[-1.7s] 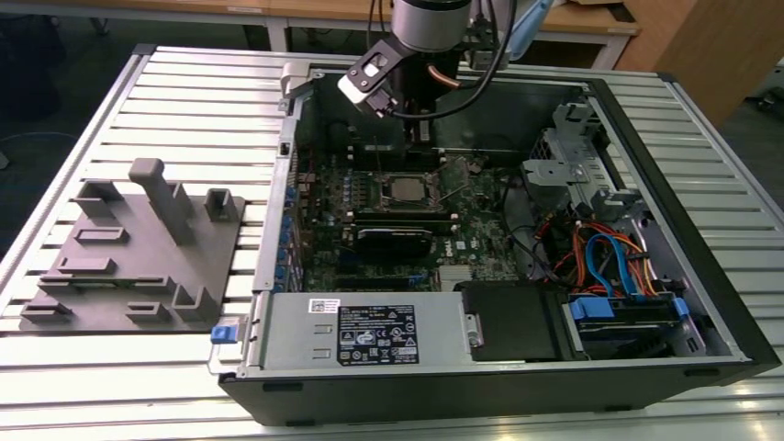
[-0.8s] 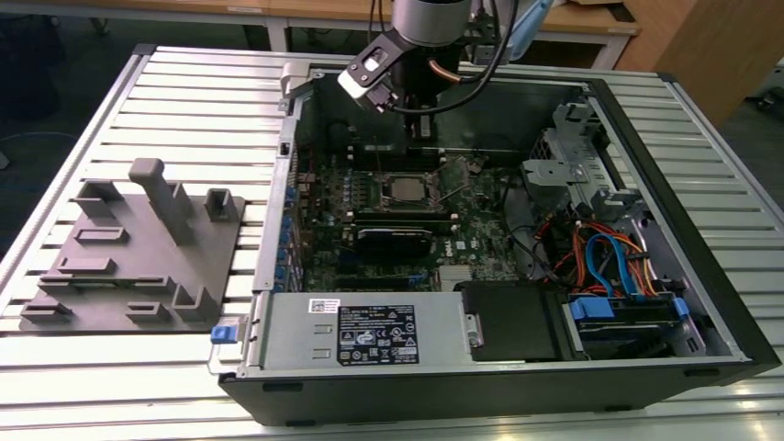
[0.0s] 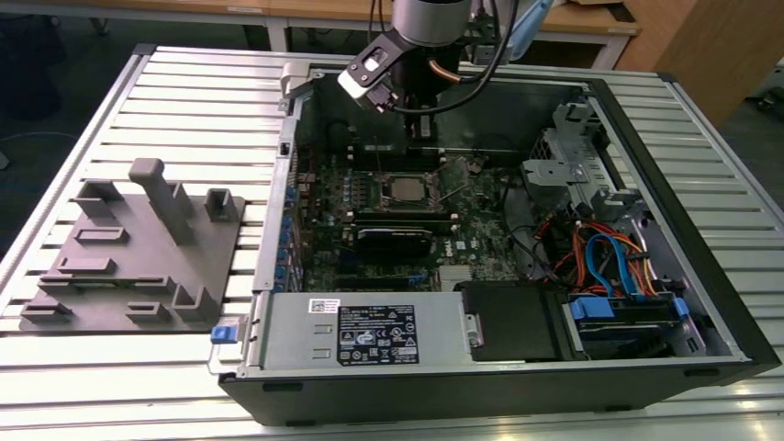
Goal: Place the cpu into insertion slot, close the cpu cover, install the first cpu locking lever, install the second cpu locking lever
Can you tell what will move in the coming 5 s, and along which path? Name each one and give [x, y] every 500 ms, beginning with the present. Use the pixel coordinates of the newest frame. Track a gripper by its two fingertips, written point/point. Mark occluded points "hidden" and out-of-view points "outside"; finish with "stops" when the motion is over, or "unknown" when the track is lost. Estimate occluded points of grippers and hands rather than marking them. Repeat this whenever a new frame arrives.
gripper: [411, 165]/[411, 165] [413, 165]/[413, 165] [420, 165]/[420, 165] [423, 165]/[423, 165] [424, 165]/[424, 165] [425, 165]/[425, 165] stops

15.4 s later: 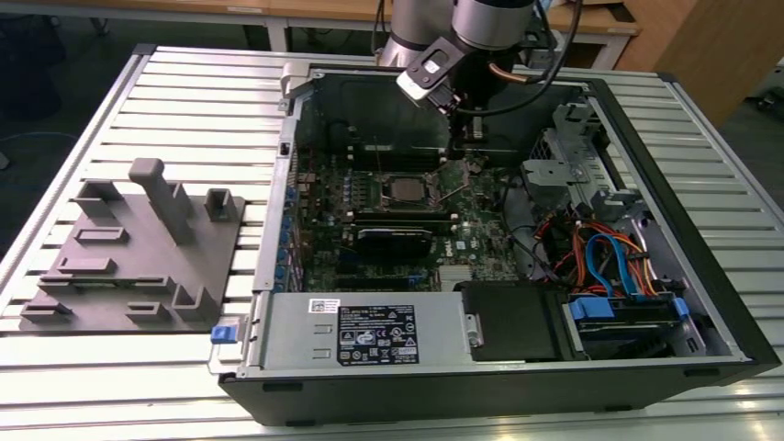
gripper: [452, 165]/[452, 165] [453, 165]/[453, 165] [454, 165]/[454, 165] [456, 165]/[456, 165] [459, 165]/[459, 165] [463, 165]/[463, 165] [465, 166]/[465, 166] [465, 166]/[465, 166] [467, 167]/[467, 166] [471, 167]/[471, 167] [473, 168]/[473, 168]

